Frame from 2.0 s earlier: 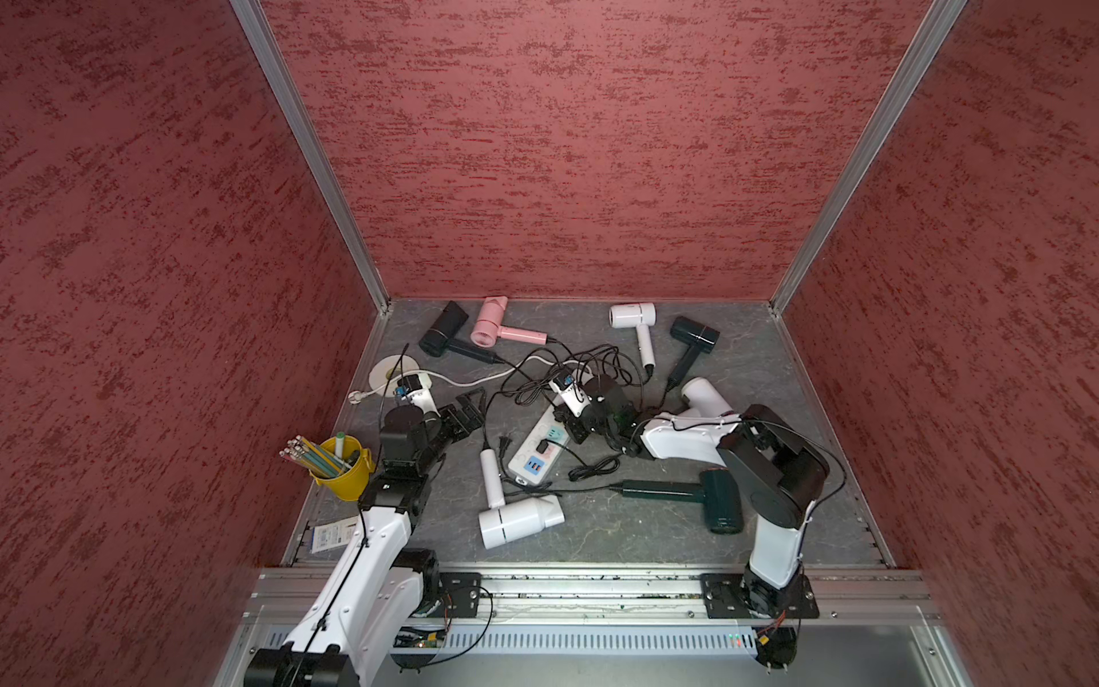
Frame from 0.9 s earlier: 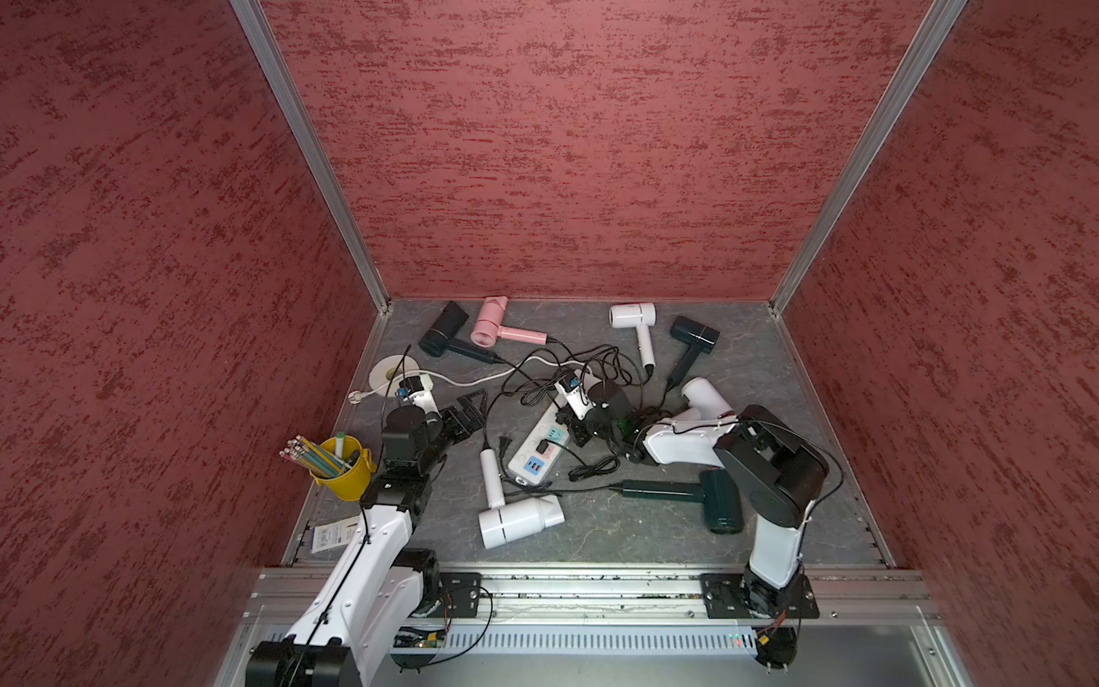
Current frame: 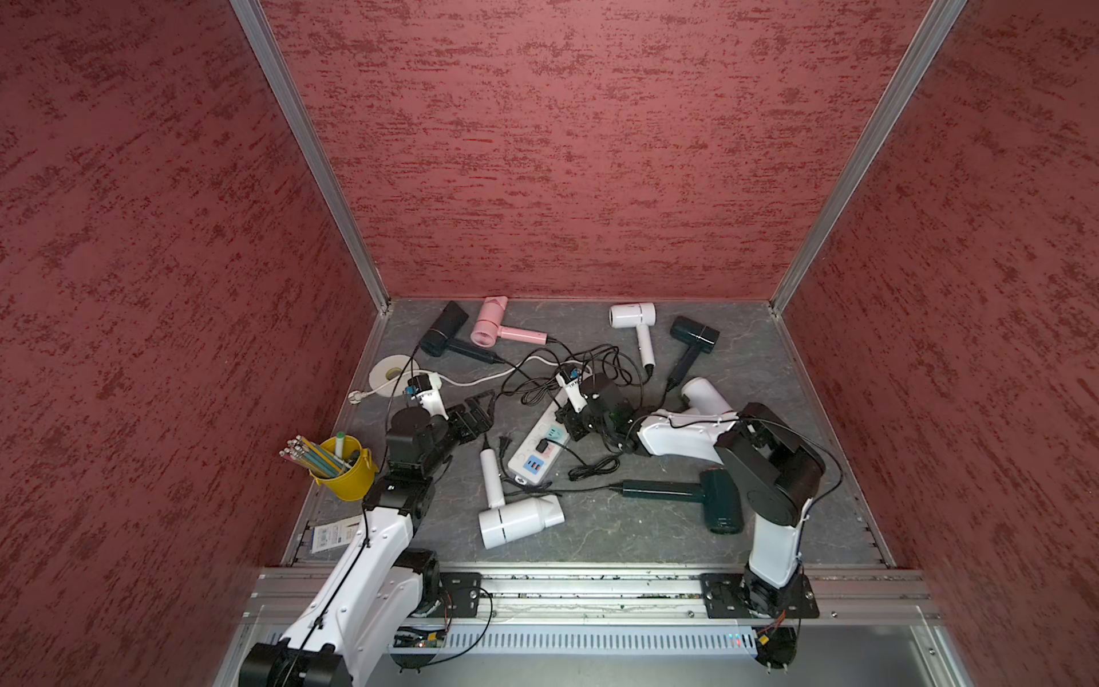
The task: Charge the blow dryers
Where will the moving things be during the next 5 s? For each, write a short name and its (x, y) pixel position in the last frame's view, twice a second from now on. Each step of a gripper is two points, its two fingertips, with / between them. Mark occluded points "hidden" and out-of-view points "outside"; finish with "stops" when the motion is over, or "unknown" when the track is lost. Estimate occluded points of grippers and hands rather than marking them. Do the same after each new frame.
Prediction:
white power strip: (556, 428) (556, 428) (556, 428) (558, 428) (560, 428) (560, 427) (562, 423) (567, 410) stops
robot's left gripper: (464, 406)/(494, 393) (466, 406)/(496, 394) (482, 407)/(509, 396) (514, 458)/(535, 452) (519, 477)/(545, 469) (524, 476)/(550, 467) (529, 473)/(554, 463) (540, 453)/(564, 444) (496, 447)/(537, 437) (492, 445)/(520, 444) (499, 448)/(517, 448)
robot's right gripper: (560, 412)/(568, 407) (568, 399)/(588, 388) (592, 421)/(622, 402) (606, 398)/(637, 386) (604, 401)/(636, 389) (604, 401)/(636, 390) (604, 401)/(636, 390) (608, 396)/(641, 386) (613, 395)/(647, 386) (611, 401)/(640, 391) (610, 402)/(640, 391)

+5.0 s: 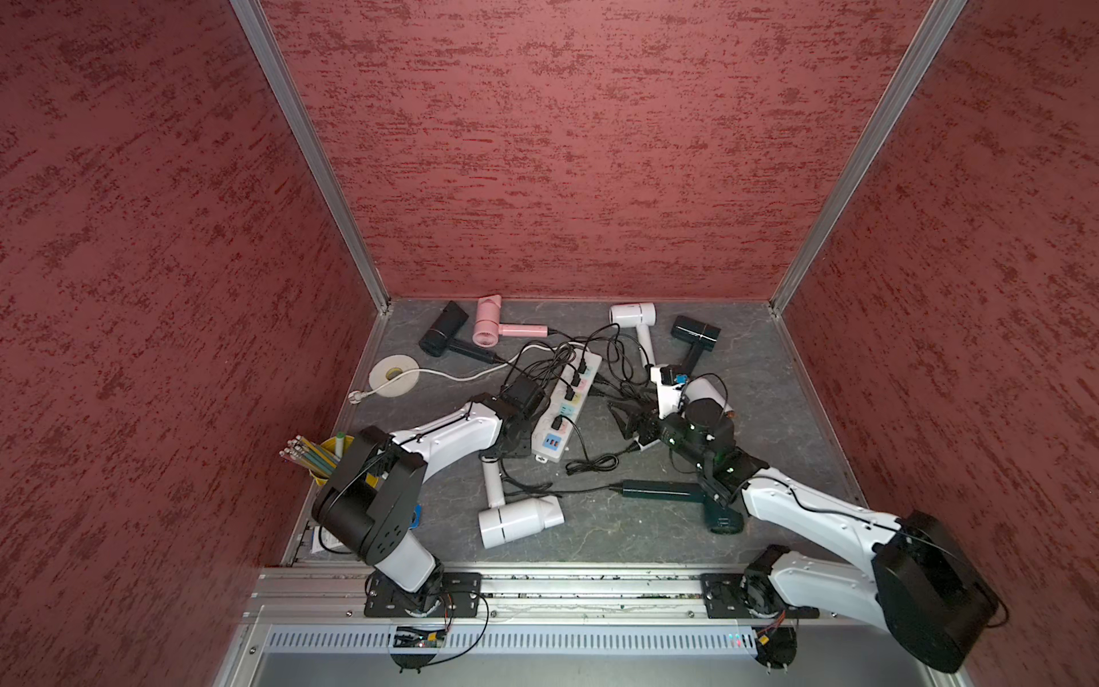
robot's left gripper: (499, 448)/(517, 448) (499, 446)/(516, 446) (506, 445)/(513, 445) (515, 412)/(521, 409) (552, 400)/(557, 396) (566, 405)/(568, 399) (578, 407)/(579, 401) (578, 404)/(579, 398) (564, 411)/(572, 381) (525, 410)/(535, 379) (531, 413)/(540, 382)
robot's right gripper: (610, 402)/(640, 391) (609, 404)/(639, 393) (609, 404)/(639, 393) (609, 404)/(639, 393) (609, 404)/(637, 392) (600, 406)/(620, 393) (576, 411)/(589, 402) (580, 409)/(587, 406) (589, 404)/(591, 403) (621, 371)/(622, 369) (628, 368)/(628, 366)

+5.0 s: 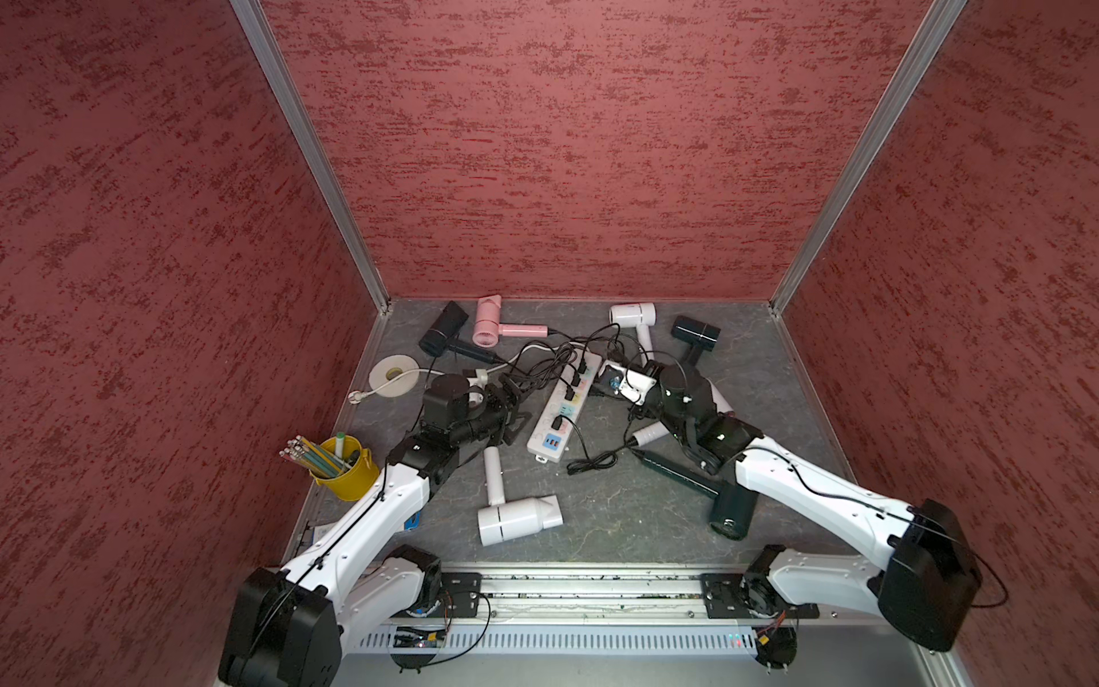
robot's left gripper: (531, 413)/(540, 382) (557, 423)/(566, 390) (578, 423)/(584, 398) (586, 411)/(587, 403) (586, 408)/(587, 406) (586, 406)/(586, 404) (589, 406)/(589, 404) (588, 411)/(588, 409) stops
robot's right gripper: (628, 368)/(628, 366) (609, 419)/(610, 418) (599, 426)/(599, 425) (599, 426)/(599, 425) (593, 435)/(600, 412) (599, 436)/(611, 420) (595, 447)/(602, 440) (592, 431)/(598, 427) (589, 424)/(593, 422) stops

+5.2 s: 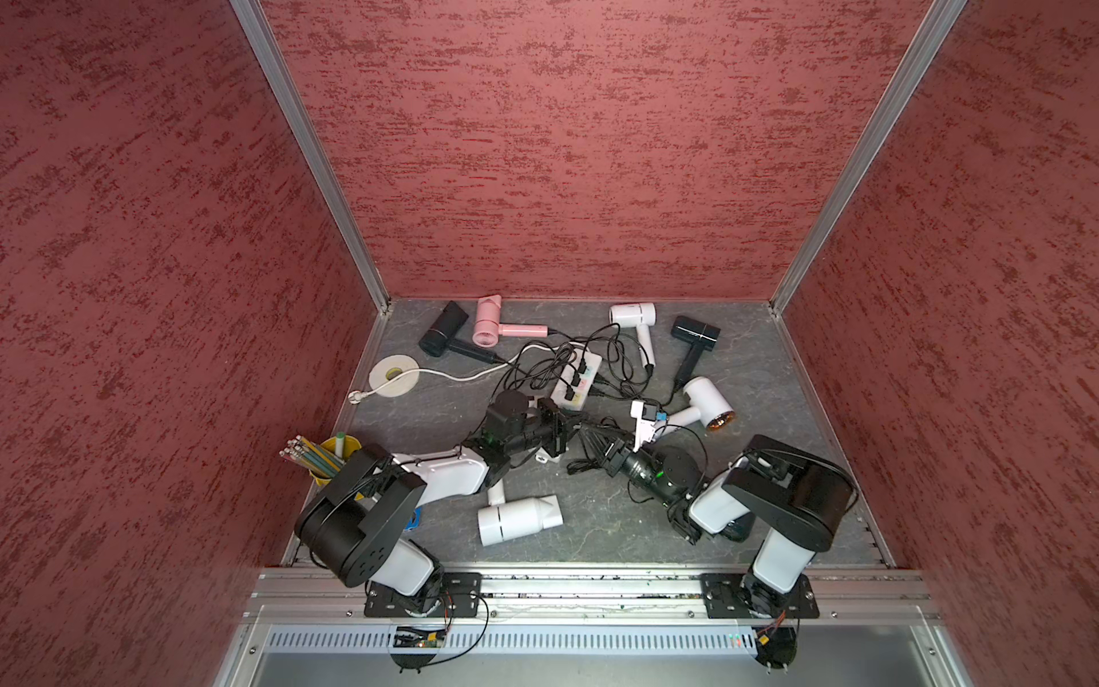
robot's left gripper: (589, 417)/(589, 415) (585, 417)/(585, 415) (560, 420)/(564, 385) (507, 403)/(525, 373) (529, 414)/(558, 411) (545, 416)/(569, 421) (547, 416)/(569, 421) (540, 418)/(561, 423) (546, 418)/(563, 423) (553, 419)/(562, 421) (556, 419)/(560, 420)
robot's right gripper: (585, 425)/(590, 423) (587, 425)/(589, 424) (587, 406)/(589, 405) (584, 367)/(588, 365) (605, 376)/(609, 375) stops

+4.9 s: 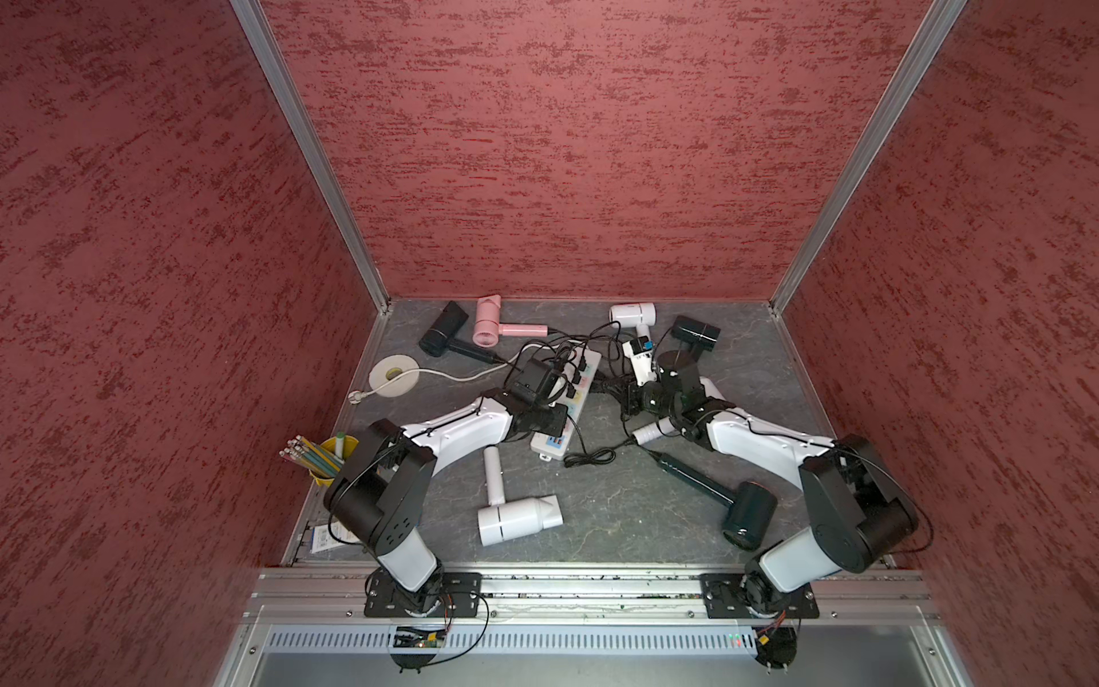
robot's left gripper: (556, 419)/(561, 420) (557, 418)/(560, 418) (547, 417)/(558, 419) (513, 406)/(529, 401) (494, 410)/(521, 393) (488, 411)/(516, 395) stops
robot's right gripper: (608, 384)/(611, 383) (607, 384)/(610, 383) (593, 383)/(596, 382) (573, 390)/(577, 388) (570, 394)/(573, 392) (567, 399)/(570, 396) (567, 399)/(569, 396) (566, 403)/(569, 400) (565, 404)/(568, 401) (557, 407)/(560, 404) (555, 409)/(560, 403)

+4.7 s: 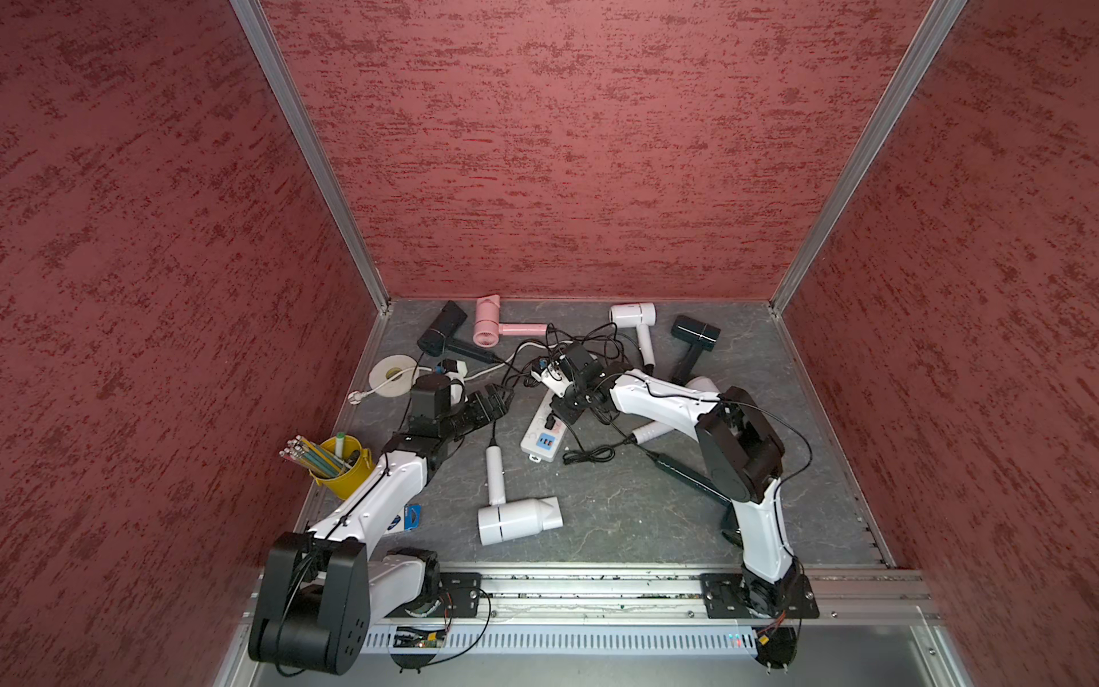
robot's left gripper: (485, 407)/(513, 391) (484, 408)/(513, 393) (483, 406)/(511, 391) (478, 402)/(509, 392) (453, 405)/(487, 406) (436, 413)/(472, 409) (448, 412)/(486, 402) (427, 409)/(459, 391) (411, 418)/(449, 407) (405, 415)/(445, 403) (424, 396)/(463, 389)
robot's right gripper: (556, 408)/(559, 405) (558, 412)/(563, 406) (555, 403)/(567, 393) (557, 388)/(590, 365) (611, 413)/(646, 385) (628, 426)/(664, 401) (619, 404)/(658, 385) (703, 353)/(743, 358) (756, 382)/(795, 399) (759, 394)/(800, 414) (760, 394)/(803, 415)

